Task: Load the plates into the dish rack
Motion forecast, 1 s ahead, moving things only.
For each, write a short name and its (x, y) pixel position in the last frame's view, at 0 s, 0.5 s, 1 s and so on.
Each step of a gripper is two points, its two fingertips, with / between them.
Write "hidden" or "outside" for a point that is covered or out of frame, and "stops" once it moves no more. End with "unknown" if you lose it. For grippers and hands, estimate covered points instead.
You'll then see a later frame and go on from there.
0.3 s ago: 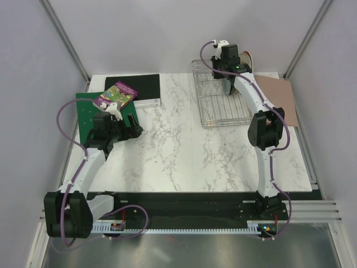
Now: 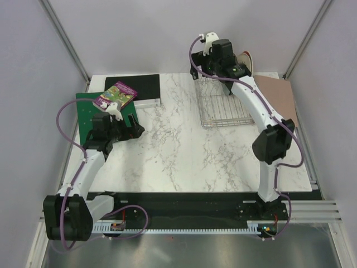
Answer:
robot's left gripper: (128, 131)/(143, 128) (131, 124)/(146, 123) (136, 117)/(151, 121)
robot's right gripper: (192, 71)/(209, 65) (218, 86)/(239, 81) (234, 108)/(256, 103)

